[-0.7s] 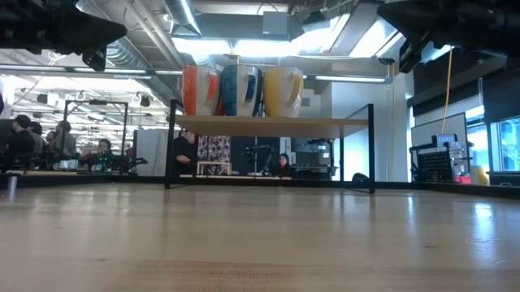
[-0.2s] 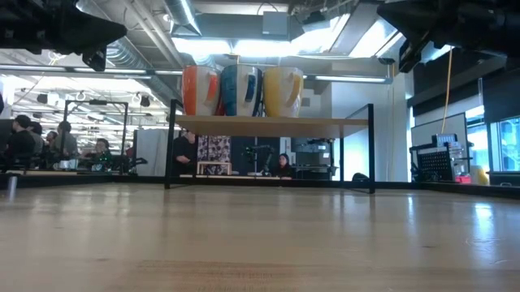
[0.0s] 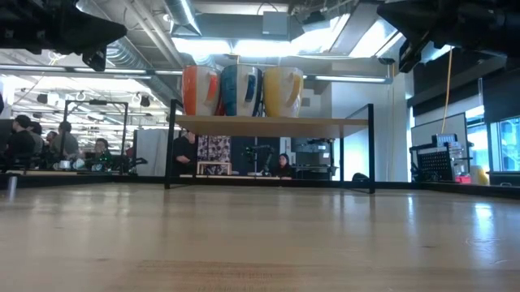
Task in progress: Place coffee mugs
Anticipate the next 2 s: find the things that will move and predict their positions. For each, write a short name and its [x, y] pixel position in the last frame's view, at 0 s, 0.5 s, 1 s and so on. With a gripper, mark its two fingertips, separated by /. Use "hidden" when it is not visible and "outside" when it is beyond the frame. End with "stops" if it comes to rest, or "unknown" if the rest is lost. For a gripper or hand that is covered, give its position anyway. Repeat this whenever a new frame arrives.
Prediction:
robot's right gripper: [378, 8]/[378, 8] [378, 8]/[378, 8] [379, 23]/[379, 23] [395, 63]/[394, 64] [412, 69]/[412, 70]

